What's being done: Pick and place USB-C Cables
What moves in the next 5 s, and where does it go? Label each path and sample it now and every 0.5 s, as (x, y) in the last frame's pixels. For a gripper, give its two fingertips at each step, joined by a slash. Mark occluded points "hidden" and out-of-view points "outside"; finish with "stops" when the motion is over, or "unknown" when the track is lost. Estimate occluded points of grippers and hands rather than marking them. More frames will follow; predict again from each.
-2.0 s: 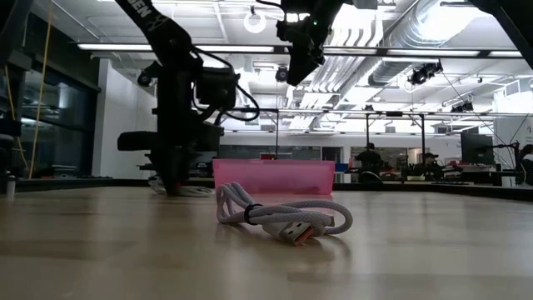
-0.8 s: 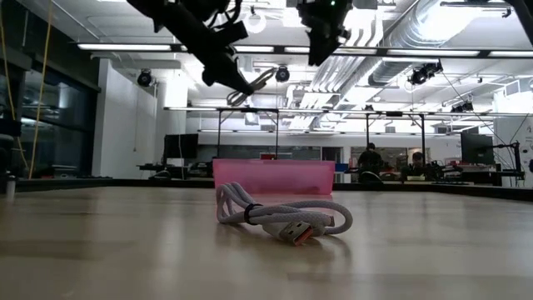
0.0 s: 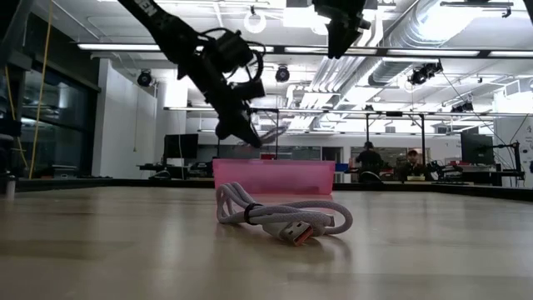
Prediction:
coiled white USB cable: (262, 138) (259, 147) (257, 174) (257, 185) stops
robot's left gripper: (257, 143)/(257, 143) (254, 148)/(254, 151) (252, 144)/(251, 150) (239, 109)/(239, 114) (211, 81)/(211, 84) (203, 82)/(203, 85) (203, 82)/(203, 85) (201, 84)/(200, 87) (198, 86)/(198, 89) stops
robot's right gripper: (331, 59)/(337, 59) (331, 59)/(337, 59) (330, 58)/(336, 58) (329, 50)/(336, 53) (325, 29)/(333, 37) (339, 22)/(348, 33) (334, 32)/(345, 50) (319, 37)/(334, 63) outside/(276, 17) (243, 59)/(263, 92) (231, 104)/(256, 135)

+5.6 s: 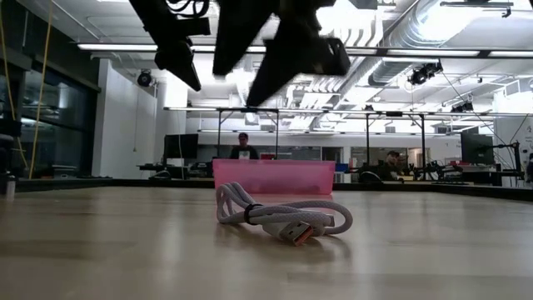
coiled white USB cable: (282, 215) (284, 205) (286, 195) (288, 185) (286, 154) (283, 123) (277, 112) (276, 134) (283, 162) (283, 185) (283, 185)
robot's left gripper: (197, 86)/(197, 89) (197, 86)/(197, 89) (197, 86)/(197, 89) (197, 87)/(196, 90) (193, 89)/(192, 92) (188, 92)/(187, 95) (188, 91)/(188, 94) (194, 89)/(194, 92) (194, 89)/(194, 92) (200, 89)/(201, 89) (195, 77)/(195, 75)
robot's right gripper: (229, 74)/(255, 101) (255, 193)/(282, 198) (254, 239)/(281, 234) (269, 199)/(271, 198) (270, 111)/(271, 111) (279, 88)/(280, 87) (276, 112)/(276, 112) (274, 139)/(275, 139) (275, 152)/(277, 152) (267, 131)/(272, 133) (258, 79)/(260, 85)

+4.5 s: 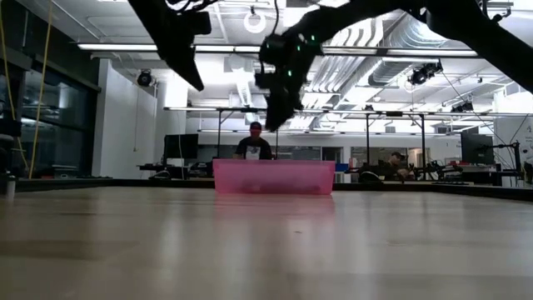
robot's left gripper: (200, 89)/(201, 89) (195, 77)/(195, 75) (164, 53)/(160, 48) (148, 69)/(144, 65) (145, 93)/(142, 91) stops
robot's right gripper: (267, 131)/(272, 133) (258, 79)/(260, 85) (276, 41)/(275, 51) (336, 53)/(333, 63) (389, 82)/(384, 92) (406, 90)/(399, 101) (405, 94)/(399, 103) stops

